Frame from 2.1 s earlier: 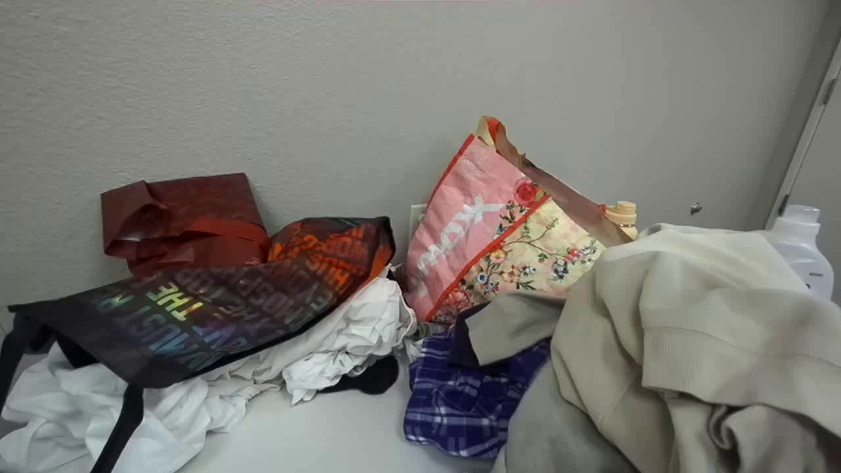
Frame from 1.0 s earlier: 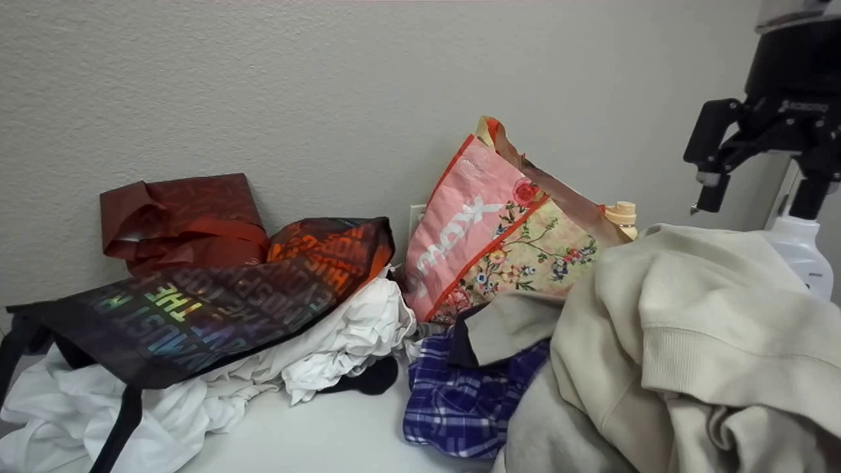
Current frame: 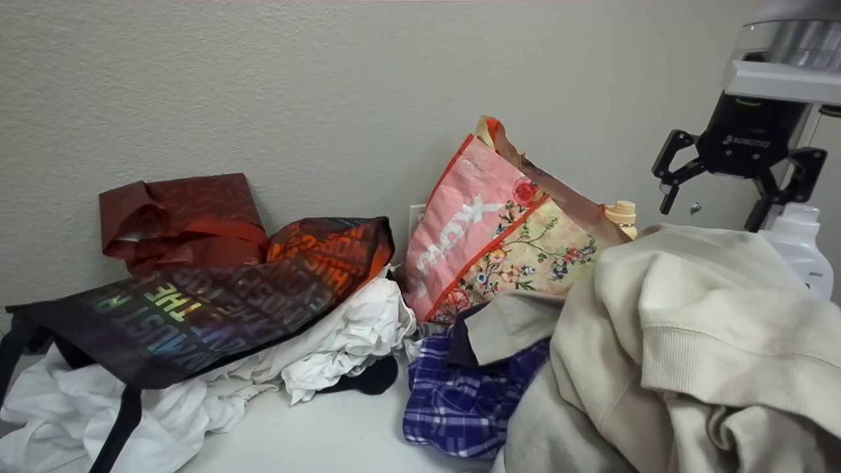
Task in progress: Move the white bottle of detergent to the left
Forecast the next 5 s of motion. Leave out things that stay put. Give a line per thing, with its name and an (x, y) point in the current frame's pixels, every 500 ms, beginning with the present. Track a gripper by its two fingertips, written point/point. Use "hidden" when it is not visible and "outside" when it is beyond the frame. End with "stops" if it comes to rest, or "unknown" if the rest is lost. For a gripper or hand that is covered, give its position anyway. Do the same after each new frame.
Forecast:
white detergent bottle: (771, 296) (771, 296) (771, 296) (771, 296) (771, 296) (771, 296) (771, 296) (762, 278) (753, 259) (732, 218) (704, 160)
gripper: (744, 229)/(666, 213) (740, 205)/(673, 190) (748, 231)/(692, 216) (730, 261)/(682, 246) (725, 268)/(678, 254) (720, 271)/(679, 260) (698, 267)/(683, 262) (698, 265)/(686, 262) (699, 239)/(689, 234) (706, 195)/(695, 191) (663, 137)/(652, 132)

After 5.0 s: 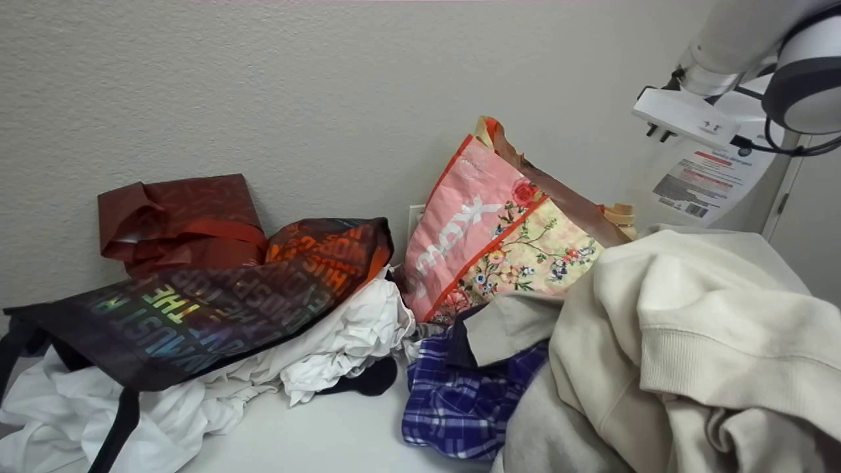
white detergent bottle: (704, 160) (626, 106) (550, 82) (515, 117) (486, 161) (457, 205) (429, 229) (402, 251) (371, 265) (335, 255) (323, 256)
gripper: (663, 137)/(652, 132) (579, 91)/(567, 86) (505, 56)/(492, 50) (441, 74)/(426, 66) (424, 103)/(407, 92) (416, 159)/(396, 147) (404, 192)/(386, 182) (381, 218)/(363, 210) (329, 236)/(310, 229) (289, 229)/(267, 223) (278, 242)/(256, 240)

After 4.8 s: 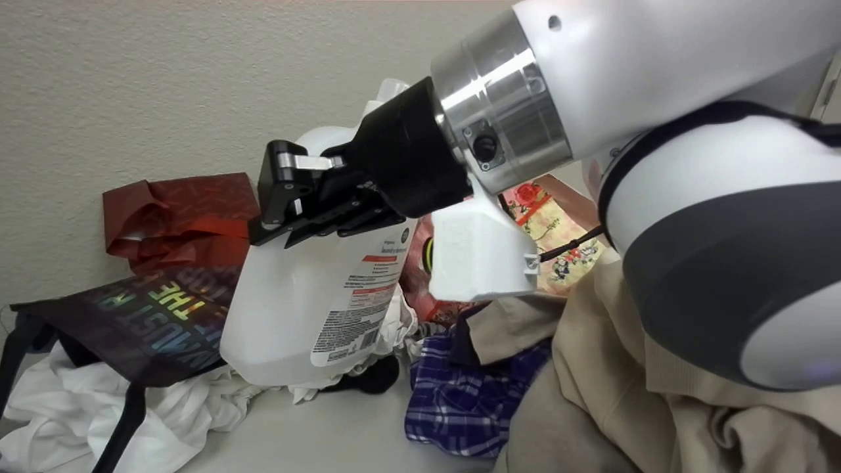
white detergent bottle: (322, 252) (326, 262) (333, 277) (338, 284) (315, 355) (318, 355) (327, 358) (336, 361) stops
gripper: (278, 234)/(256, 231) (283, 255)/(264, 255) (295, 278)/(278, 279) (302, 280)/(286, 280) (319, 264)/(286, 264) (329, 235)/(270, 231) (345, 225)/(290, 216) (394, 221)/(346, 209) (467, 200)/(426, 188) (516, 163)/(476, 146) (582, 126)/(541, 105)

